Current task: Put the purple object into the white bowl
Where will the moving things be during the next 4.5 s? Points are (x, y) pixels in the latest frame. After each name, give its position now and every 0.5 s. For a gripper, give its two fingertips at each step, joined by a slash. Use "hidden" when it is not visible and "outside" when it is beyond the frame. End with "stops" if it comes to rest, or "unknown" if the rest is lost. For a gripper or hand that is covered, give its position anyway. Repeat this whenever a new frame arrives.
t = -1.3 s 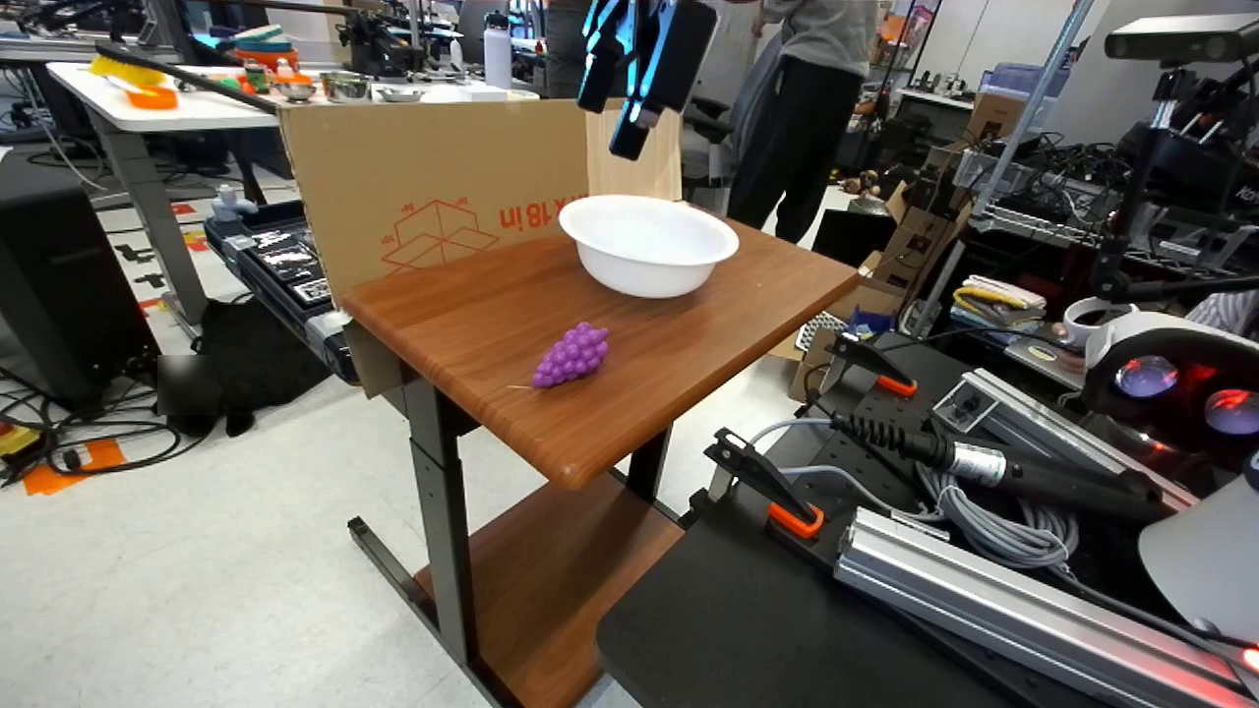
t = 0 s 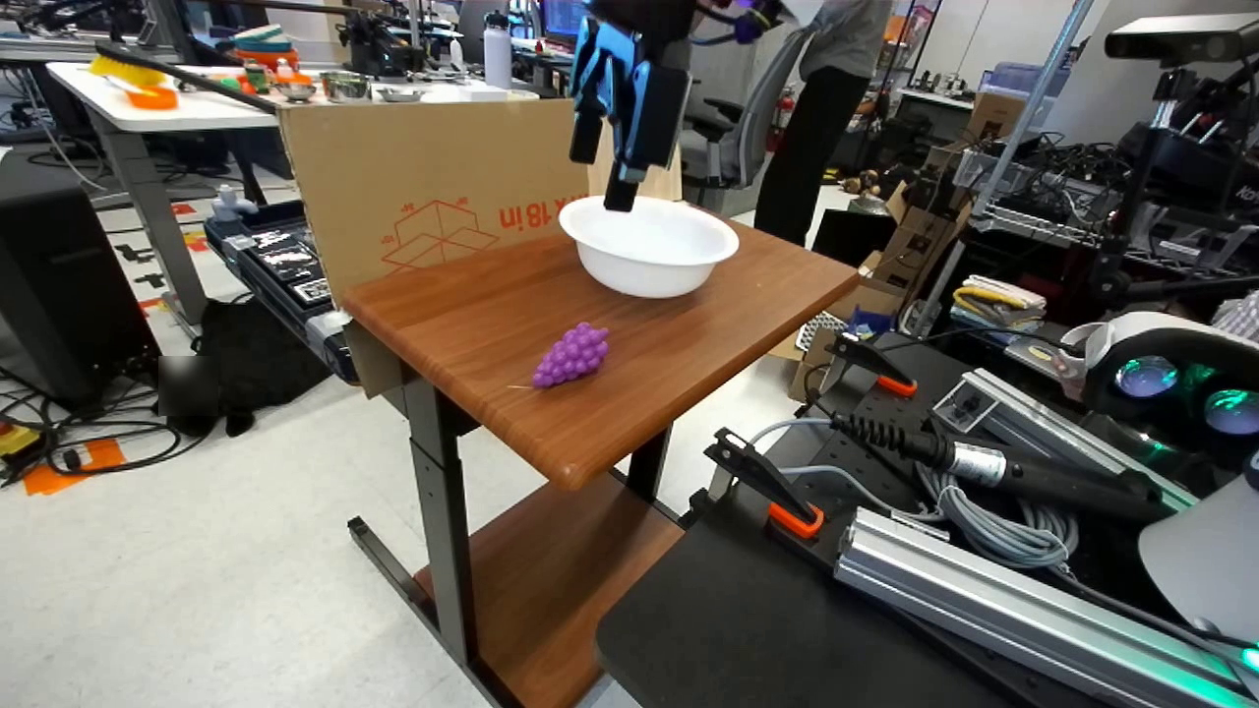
purple toy grapes: (572, 354) (572, 354) (572, 354) (572, 354) (573, 349) (572, 303) (566, 216) (563, 169) hidden hidden
gripper: (584, 162)/(618, 206) (540, 251)/(569, 289) (529, 300)/(561, 337) (571, 324)/(608, 365) (596, 325)/(614, 349) (596, 308)/(605, 323) (576, 236)/(584, 252) (647, 141)/(650, 155) (696, 197)/(694, 207) (695, 236)/(690, 250)

